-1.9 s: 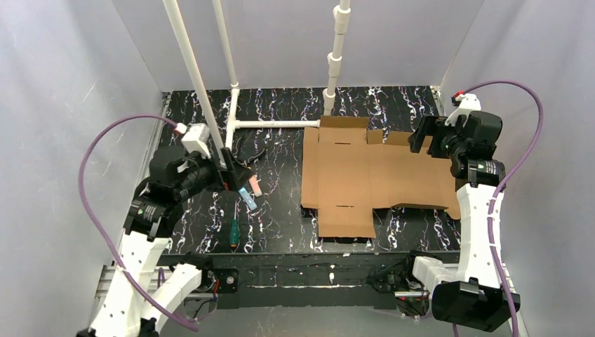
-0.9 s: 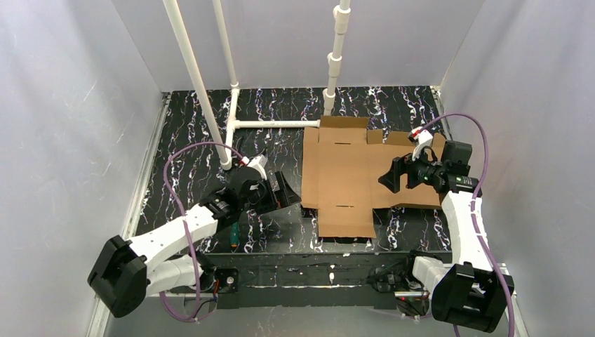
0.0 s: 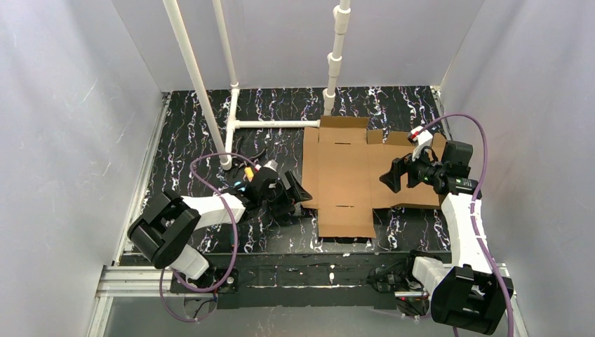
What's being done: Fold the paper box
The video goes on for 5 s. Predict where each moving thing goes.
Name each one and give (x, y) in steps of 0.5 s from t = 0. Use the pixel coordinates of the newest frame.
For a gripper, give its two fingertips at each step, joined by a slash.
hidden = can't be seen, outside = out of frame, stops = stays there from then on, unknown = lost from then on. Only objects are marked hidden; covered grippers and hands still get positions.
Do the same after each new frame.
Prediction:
brown cardboard box: (368, 176) (368, 176) (368, 176) (357, 179) (345, 182) (338, 182) (333, 182) (332, 181) (332, 180) (332, 179) (338, 179)
robot's left gripper: (296, 207)/(311, 199) (301, 211)/(311, 199) (304, 207)/(305, 206) (290, 218)/(290, 218) (278, 216)/(278, 216) (270, 217)/(270, 217) (270, 215)/(270, 215) (276, 217)/(276, 217) (288, 222)/(288, 222) (303, 229)/(303, 229) (307, 229)/(307, 229)
robot's right gripper: (380, 176)/(400, 164) (381, 176)/(400, 165) (381, 178)/(401, 166) (382, 177)/(402, 166) (408, 172)/(432, 167) (395, 182)/(411, 173) (381, 222)/(382, 201) (388, 206)/(388, 206) (391, 186)/(390, 185) (392, 181)/(398, 164) (399, 174)/(426, 165)

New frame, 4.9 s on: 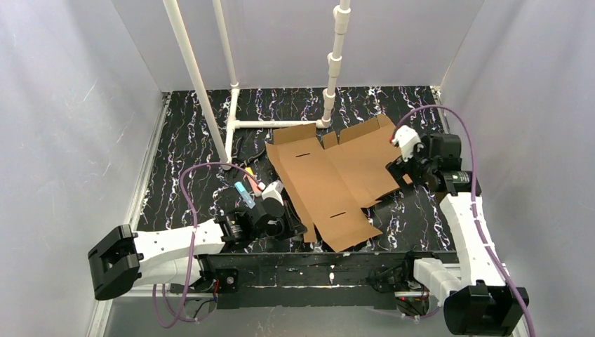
brown cardboard box: (337, 179) (338, 179) (338, 179) (340, 178) (349, 176) (362, 173) (369, 171) (356, 176) (350, 177) stops
robot's left gripper: (307, 229)/(307, 229) (308, 230)/(308, 230) (308, 230)/(308, 230) (311, 229)/(311, 229) (319, 231)/(319, 231) (315, 231)/(325, 232) (289, 201)/(308, 210) (298, 163)/(318, 174) (288, 147)/(307, 155) (277, 143)/(295, 149) (275, 143)/(292, 149)
robot's right gripper: (397, 177)/(419, 159) (410, 171)/(433, 180) (403, 183)/(415, 194) (394, 180)/(403, 187) (404, 181)/(404, 181) (421, 171)/(421, 171) (425, 155)/(425, 155) (409, 153)/(409, 153) (396, 150)/(396, 150) stops

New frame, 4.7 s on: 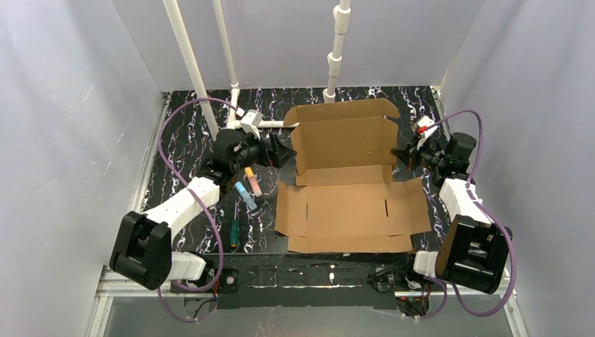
brown cardboard box: (349, 178) (348, 178) (347, 178) (346, 178) (331, 172) (319, 168) (320, 173) (324, 174) (327, 174) (330, 174) (333, 174)
robot's left gripper: (277, 145)/(295, 152) (277, 140)/(293, 145) (289, 142)/(297, 143) (289, 150)/(289, 150) (271, 162)/(271, 162) (266, 173)/(266, 173) (269, 180)/(269, 180) (271, 173)/(271, 173) (274, 170)/(274, 170) (280, 163)/(280, 163) (282, 162)/(282, 162)
robot's right gripper: (392, 149)/(392, 149) (389, 149)/(389, 149) (386, 146)/(386, 146) (380, 142)/(384, 139) (386, 160)/(403, 153) (389, 170)/(405, 170) (386, 174)/(401, 177) (390, 174)/(406, 176) (390, 176)/(405, 177) (391, 197)/(400, 177) (382, 218)/(381, 194)

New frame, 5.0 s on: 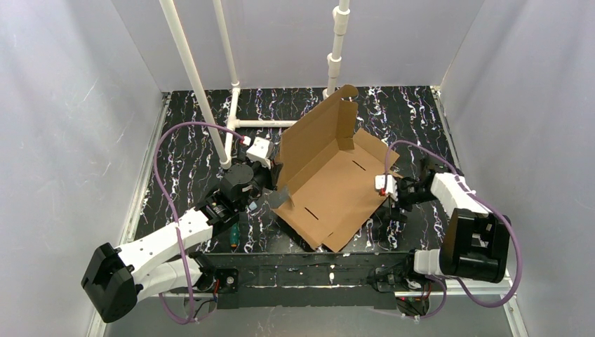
robot's left gripper: (282, 162)/(282, 162) (284, 163)/(284, 163) (285, 164)/(285, 164) (289, 163)/(289, 163) (292, 162)/(292, 162) (293, 162)/(293, 162) (292, 161)/(292, 161) (295, 159)/(295, 159) (297, 161)/(297, 161) (296, 158)/(296, 158) (294, 154)/(294, 154)
robot's right gripper: (383, 217)/(383, 193) (382, 215)/(379, 192) (378, 206)/(377, 187) (369, 202)/(369, 187) (361, 199)/(362, 189) (357, 196)/(360, 186) (357, 198)/(358, 190) (360, 207)/(360, 203) (363, 211)/(363, 202) stops

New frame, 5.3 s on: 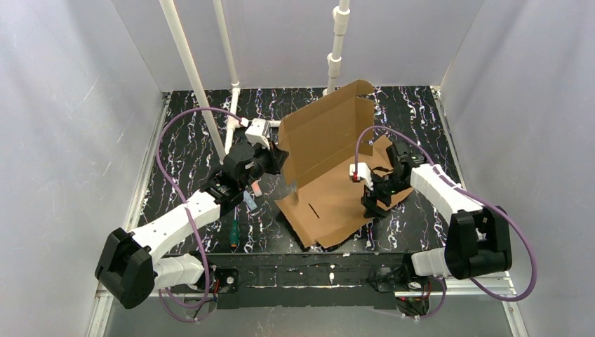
robot's left gripper: (287, 151)/(287, 151) (286, 136)/(286, 136) (285, 132)/(285, 132) (284, 138)/(284, 138) (283, 138)/(283, 138) (285, 139)/(285, 139) stops
robot's right gripper: (364, 217)/(364, 197) (370, 201)/(376, 185) (381, 180)/(394, 170) (391, 180)/(408, 182) (389, 175)/(395, 175) (382, 174)/(389, 171) (373, 196)/(381, 191) (375, 188)/(379, 187) (381, 181)/(389, 178) (379, 194)/(385, 192) (386, 188)/(393, 184)

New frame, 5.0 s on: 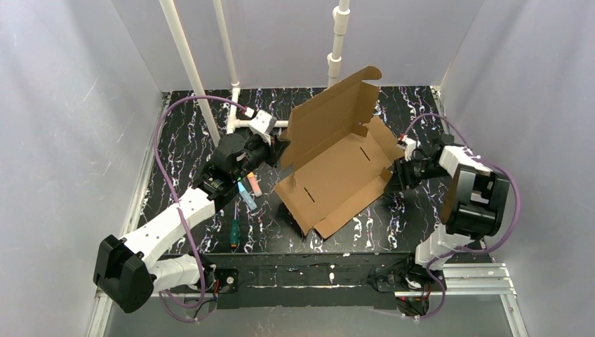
brown cardboard box: (338, 155) (340, 157) (345, 160) (349, 162) (351, 165) (349, 171) (346, 175) (344, 175) (340, 164) (337, 152) (340, 151)
robot's left gripper: (289, 139)/(289, 139) (292, 141)/(292, 141) (295, 142)/(295, 142) (298, 145)/(298, 145) (298, 145)/(298, 145) (282, 133)/(295, 137) (293, 128)/(299, 130) (289, 141)/(292, 142) (292, 145)/(292, 145) (292, 129)/(292, 129) (291, 111)/(291, 111)
robot's right gripper: (384, 189)/(391, 187) (386, 175)/(395, 159) (383, 165)/(397, 150) (382, 149)/(395, 133) (376, 144)/(376, 144) (376, 149)/(376, 149) (375, 153)/(375, 153) (374, 153)/(374, 153) (374, 154)/(374, 154) (373, 159)/(375, 152) (379, 158)/(385, 142)

